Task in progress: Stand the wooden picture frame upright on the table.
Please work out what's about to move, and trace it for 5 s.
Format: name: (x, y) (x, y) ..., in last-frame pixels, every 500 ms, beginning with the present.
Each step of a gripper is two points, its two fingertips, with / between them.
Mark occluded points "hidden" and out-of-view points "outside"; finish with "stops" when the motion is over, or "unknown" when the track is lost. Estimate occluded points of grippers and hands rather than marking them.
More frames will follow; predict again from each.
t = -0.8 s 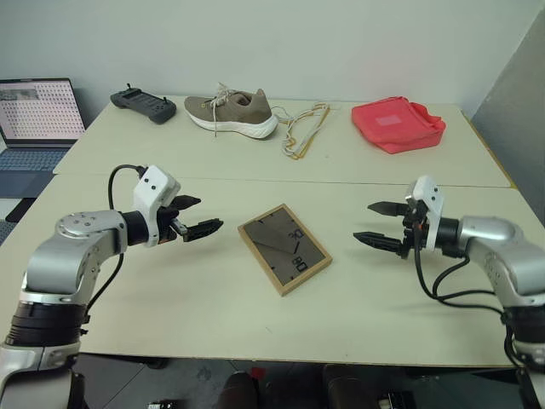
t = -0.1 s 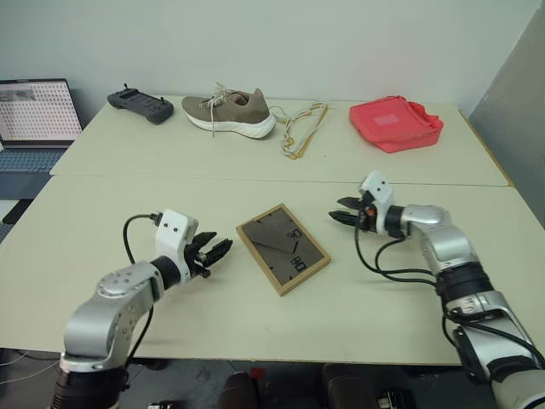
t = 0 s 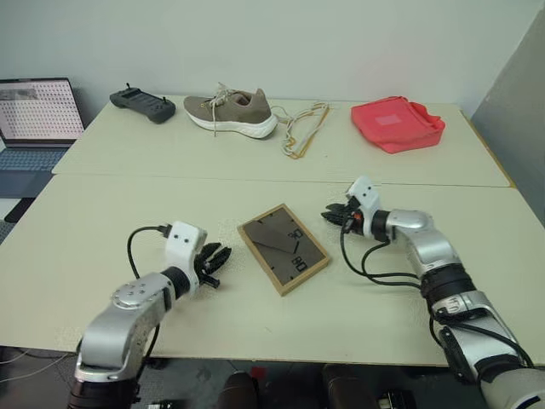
wooden picture frame: (284, 249) (291, 252) (297, 255) (298, 256) (288, 257) (281, 261) (278, 252) (281, 206) (281, 196) (282, 199) (290, 206)
left gripper: (221, 244)/(231, 249) (238, 246)/(245, 250) (255, 249)/(259, 251) (252, 258)/(255, 259) (263, 271)/(269, 266) (281, 288)/(288, 283) (271, 279)/(278, 275) (271, 239)/(278, 234) (272, 229)/(278, 225) (274, 233)/(281, 228) (280, 235)/(287, 231)
right gripper: (326, 207)/(321, 214) (333, 223)/(330, 227) (341, 239)/(338, 241) (349, 243)/(346, 245) (327, 253)/(325, 255) (316, 254)/(313, 255) (327, 234)/(324, 236) (311, 185)/(304, 198) (296, 172)/(282, 197) (306, 184)/(290, 214) (326, 177)/(311, 210)

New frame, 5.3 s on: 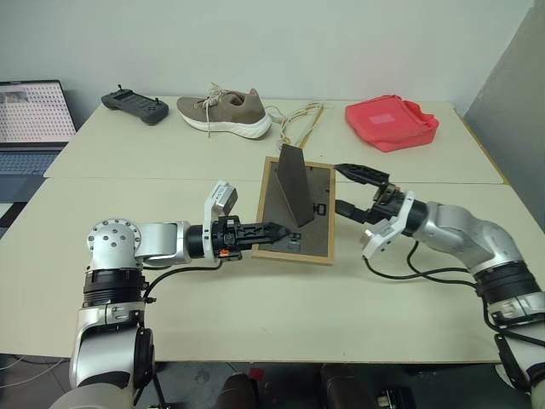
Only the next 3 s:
wooden picture frame: (295, 210) (301, 211) (304, 212) (307, 193) (301, 181) (293, 202) (293, 201)
left gripper: (284, 235)/(290, 231) (284, 234)/(293, 227) (282, 232)/(291, 223) (264, 211)/(280, 211) (246, 203)/(272, 222) (240, 206)/(265, 227) (227, 203)/(251, 222)
right gripper: (334, 167)/(320, 203) (325, 178)/(323, 205) (324, 185)/(325, 203) (322, 189)/(319, 202) (312, 205)/(301, 216) (323, 225)/(312, 242) (351, 225)/(336, 251)

